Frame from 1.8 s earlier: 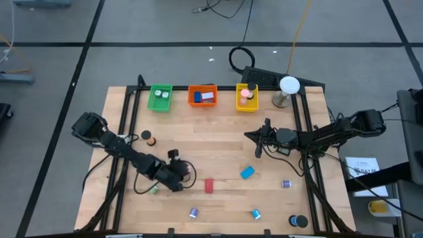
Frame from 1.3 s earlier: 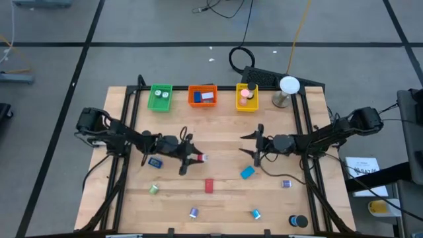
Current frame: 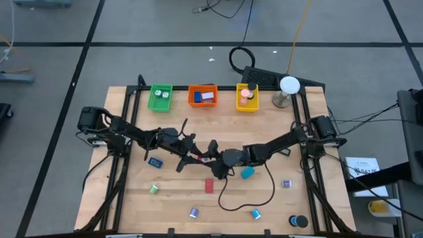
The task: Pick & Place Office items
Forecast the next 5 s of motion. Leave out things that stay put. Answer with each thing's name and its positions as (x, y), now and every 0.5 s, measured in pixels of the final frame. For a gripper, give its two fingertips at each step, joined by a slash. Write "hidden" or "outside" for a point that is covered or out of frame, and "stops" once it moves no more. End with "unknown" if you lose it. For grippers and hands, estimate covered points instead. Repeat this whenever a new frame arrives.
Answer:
red thread spool: (204, 159) (203, 159) (203, 159) (205, 156) hidden hidden hidden hidden (217, 137) stops
robot's left gripper: (205, 158)/(203, 163) (205, 158)/(203, 164) (205, 158)/(203, 164) (199, 139)/(198, 151) (197, 139)/(197, 146) (196, 144)/(196, 148) (195, 145)/(195, 148) (196, 141)/(196, 145) (206, 135)/(207, 142) (214, 129)/(216, 141) (218, 131)/(218, 142)
robot's right gripper: (203, 163)/(200, 156) (203, 161)/(200, 154) (202, 162)/(200, 157) (207, 154)/(205, 148) (216, 137)/(217, 132) (217, 140)/(218, 134) (216, 141)/(217, 133) (226, 133)/(227, 128) (240, 134)/(241, 134) stops

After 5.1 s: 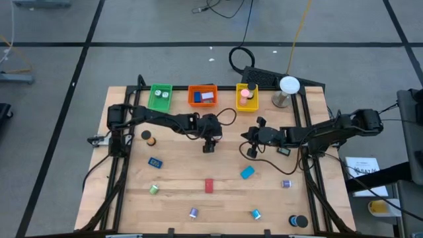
red thread spool: (217, 137) (217, 137) (205, 123) hidden hidden hidden hidden hidden hidden hidden hidden
robot's left gripper: (218, 131)/(218, 141) (218, 134)/(219, 142) (211, 119)/(212, 124) (172, 107)/(176, 111) (157, 97)/(161, 99) (156, 98)/(161, 100) (157, 99)/(162, 100) (162, 98)/(166, 99) stops

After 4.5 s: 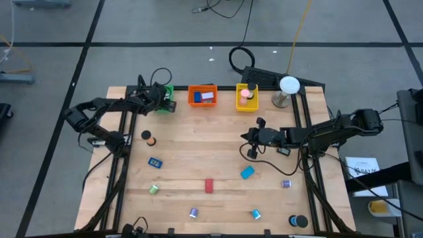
robot's left gripper: (163, 99)/(169, 101) (162, 97)/(167, 99) (158, 104)/(158, 105) (161, 105)/(161, 105) (162, 100)/(163, 100) (163, 98)/(163, 98) (189, 112)/(190, 113) (197, 133)/(197, 133) stops
robot's right gripper: (240, 135)/(240, 135) (240, 135)/(240, 135) (240, 135)/(240, 135) (240, 135)/(240, 135) (240, 135)/(240, 135) (240, 135)/(240, 135) (240, 135)/(240, 135) (247, 142)/(248, 139) (277, 147)/(281, 139) (280, 153)/(285, 144) (274, 152)/(277, 148)

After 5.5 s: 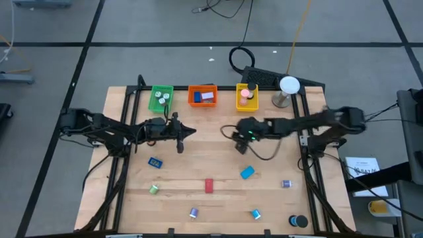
black eraser: hidden hidden hidden (208, 137) (208, 137) (208, 137) (208, 137) (208, 137) (203, 123) (196, 104) hidden
robot's left gripper: (197, 131)/(197, 131) (196, 131)/(196, 132) (196, 132)/(196, 132) (196, 136)/(196, 137) (201, 134)/(202, 135) (206, 130)/(209, 137) (210, 130)/(213, 141) (206, 132)/(208, 142) (204, 128)/(206, 133) (188, 90)/(192, 94) (199, 91)/(202, 96)
robot's right gripper: (233, 139)/(235, 134) (208, 137)/(209, 131) (204, 136)/(206, 128) (216, 135)/(217, 130) (235, 131)/(235, 131) (242, 129)/(242, 128) stops

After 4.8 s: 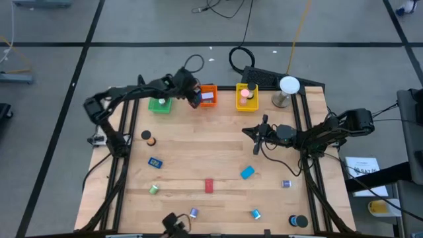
robot's left gripper: (192, 91)/(197, 95) (203, 88)/(205, 93) (205, 92)/(206, 97) (206, 91)/(207, 96) (205, 88)/(207, 96) (203, 85)/(204, 90) (205, 102)/(205, 102) (206, 130)/(206, 131) (207, 151)/(207, 152) (209, 155)/(209, 156) (209, 154)/(209, 156)
robot's right gripper: (242, 130)/(242, 129) (242, 130)/(242, 129) (242, 130)/(242, 129) (242, 130)/(242, 129) (242, 130)/(242, 129) (242, 130)/(242, 129) (242, 130)/(242, 129) (241, 132)/(241, 132) (239, 141)/(239, 140) (252, 154)/(252, 152) (281, 185)/(283, 177)

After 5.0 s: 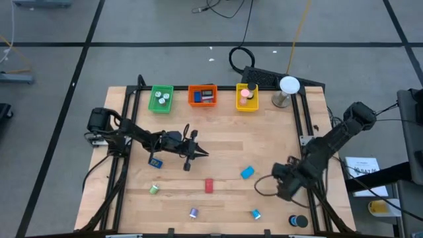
purple thread spool: hidden hidden (286, 184) hidden (237, 150) hidden hidden hidden (217, 148) (217, 150) (214, 152)
robot's left gripper: (209, 154)/(209, 156) (209, 155)/(208, 156) (209, 155)/(208, 156) (209, 148)/(209, 149) (208, 145)/(208, 146) (206, 145)/(206, 146) (206, 146)/(206, 147) (210, 146)/(210, 150) (216, 141)/(220, 153) (218, 146)/(219, 151) (215, 151)/(214, 156)
robot's right gripper: (281, 185)/(283, 177) (285, 188)/(288, 177) (288, 188)/(290, 180) (275, 183)/(276, 178) (238, 154)/(239, 149) (219, 150)/(219, 145) (217, 152)/(217, 143) (225, 148)/(225, 143) (232, 146)/(233, 141) (232, 147)/(232, 141) (223, 157)/(222, 145)

